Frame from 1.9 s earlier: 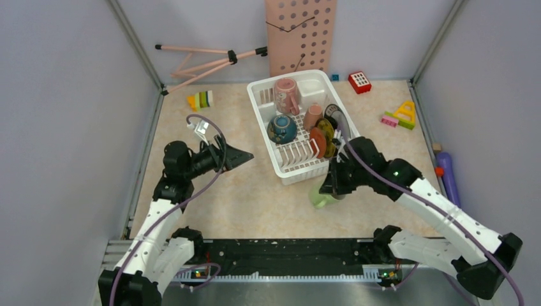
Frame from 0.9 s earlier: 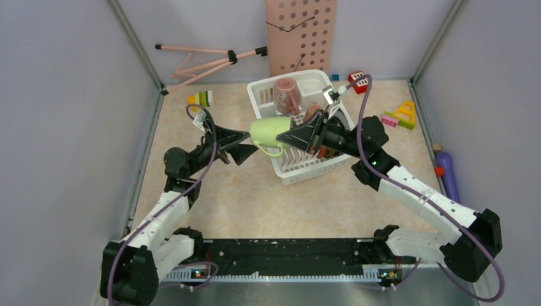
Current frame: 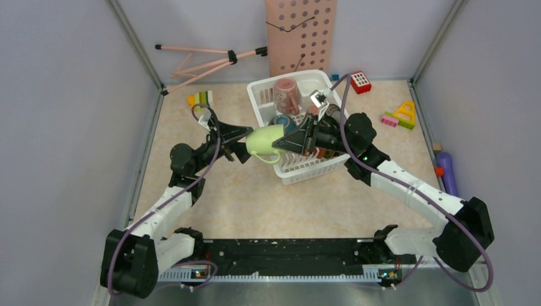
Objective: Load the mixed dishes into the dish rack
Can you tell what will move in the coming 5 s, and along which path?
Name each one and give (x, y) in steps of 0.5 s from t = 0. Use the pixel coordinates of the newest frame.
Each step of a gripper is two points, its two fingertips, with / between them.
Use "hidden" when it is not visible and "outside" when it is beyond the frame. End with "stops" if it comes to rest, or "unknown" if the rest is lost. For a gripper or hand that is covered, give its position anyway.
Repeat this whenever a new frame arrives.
light green mug: (265, 141) (265, 141) (269, 148) (284, 144) (290, 146) (297, 156) (297, 160) (297, 160) (298, 160) (302, 161) (303, 161)
robot's left gripper: (261, 143)/(252, 128) (260, 142)/(256, 130) (259, 146)/(261, 138) (267, 137)/(279, 130) (279, 129)/(298, 131) (290, 138)/(305, 148) (296, 151)/(304, 165) (295, 154)/(303, 167) (298, 151)/(308, 164) (306, 148)/(315, 159) (311, 148)/(320, 158)
robot's right gripper: (273, 143)/(273, 142) (271, 143)/(271, 143) (280, 148)/(287, 137) (310, 141)/(327, 135) (334, 139)/(354, 137) (337, 140)/(357, 139) stops

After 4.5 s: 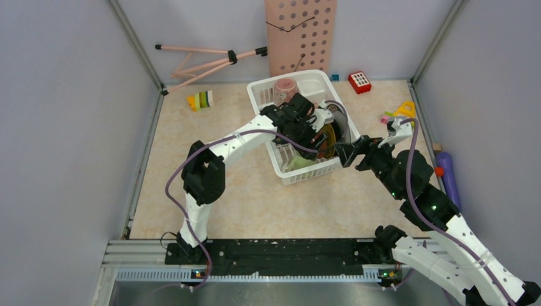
robot's left gripper: (305, 148)/(315, 159) (311, 148)/(320, 158) (309, 148)/(318, 160) (305, 147)/(320, 162) (300, 142)/(317, 155) (272, 141)/(292, 151) (258, 148)/(269, 151) (249, 145)/(261, 146) (250, 144)/(262, 145) (259, 151)/(270, 152) (264, 153)/(275, 153)
robot's right gripper: (337, 142)/(357, 140) (337, 142)/(357, 141) (336, 144)/(356, 141) (337, 143)/(358, 142) (341, 142)/(363, 142) (343, 144)/(366, 145) (333, 149)/(353, 148) (289, 156)/(307, 150) (291, 155)/(301, 152) (298, 150)/(302, 149) (301, 150)/(304, 149)

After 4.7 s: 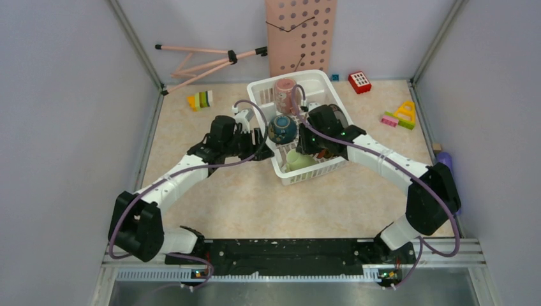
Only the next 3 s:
robot's left gripper: (262, 153)/(273, 154) (264, 153)/(275, 153) (261, 146)/(273, 147) (226, 140)/(244, 138) (192, 164)/(214, 157) (189, 163)/(212, 160) (185, 151)/(207, 147)
robot's right gripper: (299, 150)/(302, 149) (301, 150)/(306, 149) (301, 150)/(319, 145) (342, 133)/(366, 134) (386, 154)/(408, 165) (371, 156)/(394, 162) (365, 147)/(389, 150)

